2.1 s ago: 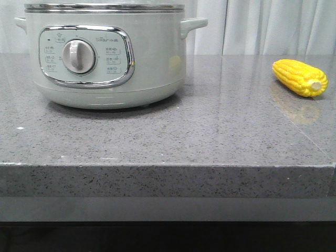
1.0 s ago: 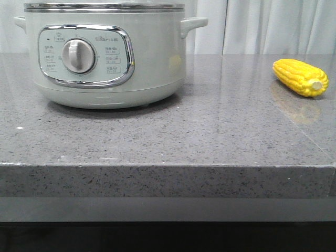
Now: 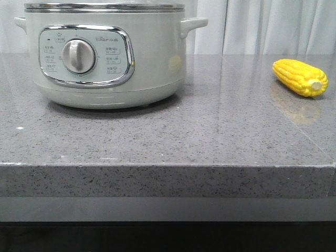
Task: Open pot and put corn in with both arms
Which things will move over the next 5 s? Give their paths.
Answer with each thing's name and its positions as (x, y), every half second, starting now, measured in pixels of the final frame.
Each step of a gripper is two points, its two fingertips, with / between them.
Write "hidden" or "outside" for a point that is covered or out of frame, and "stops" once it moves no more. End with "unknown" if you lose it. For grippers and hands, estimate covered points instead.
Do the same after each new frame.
robot's right gripper: outside outside outside outside outside outside outside outside outside outside (320, 26)/outside

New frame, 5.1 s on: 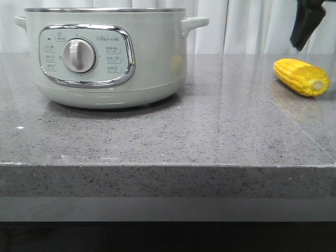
yellow corn cob: (301, 78) (302, 78) (300, 42) (297, 7) hidden hidden hidden hidden hidden hidden hidden
robot's right gripper: (311, 35)/outside (292, 72)/(327, 73) (298, 71)/(321, 72) outside outside outside (114, 7)/(145, 9) outside outside outside outside

